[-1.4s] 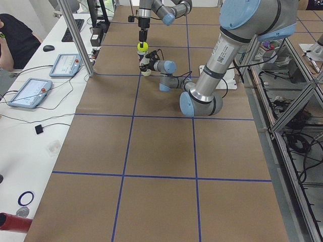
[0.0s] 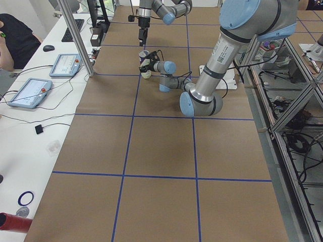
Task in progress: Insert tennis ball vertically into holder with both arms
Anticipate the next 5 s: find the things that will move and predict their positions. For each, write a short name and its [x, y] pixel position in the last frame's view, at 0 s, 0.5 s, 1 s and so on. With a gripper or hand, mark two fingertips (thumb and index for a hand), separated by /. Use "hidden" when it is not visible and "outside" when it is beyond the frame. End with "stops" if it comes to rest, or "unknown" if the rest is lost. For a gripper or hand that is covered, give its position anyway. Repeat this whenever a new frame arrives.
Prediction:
person's hand: [4, 37]/[2, 34] [3, 37]/[1, 34] [3, 37]/[1, 34] [2, 37]/[1, 35] [2, 37]/[1, 35] outside outside outside [3, 36]/[3, 35] [8, 34]/[10, 36] [8, 33]/[11, 35]
robot's left gripper: [140, 68]/[148, 63] [141, 68]/[149, 63] [141, 68]/[150, 62] [142, 67]/[150, 62] [142, 69]/[151, 64] [144, 72]/[153, 67] [145, 74]/[154, 69] [132, 88]/[140, 83] [122, 106]/[129, 99] [114, 130]/[121, 118] [109, 167]/[116, 151]
robot's right gripper: [140, 46]/[143, 45] [139, 44]/[142, 43] [138, 43]/[142, 42] [138, 43]/[142, 42] [137, 38]/[141, 37] [135, 30]/[139, 30] [135, 23]/[138, 22] [138, 18]/[139, 15] [146, 14]/[145, 10] [152, 9]/[151, 5] [158, 8]/[157, 4]

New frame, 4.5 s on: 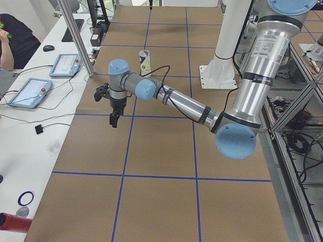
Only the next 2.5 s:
robot's left gripper: [114, 131]/[120, 119] [109, 169]/[116, 152] [117, 180]/[125, 163] [121, 182]/[127, 165] [128, 180]/[134, 162] [136, 179]/[140, 161]
robot's right gripper: [152, 9]/[151, 5] [158, 8]/[157, 4] [161, 9]/[160, 6] [161, 7]/[161, 4] [162, 6]/[162, 3] [164, 5]/[164, 2]

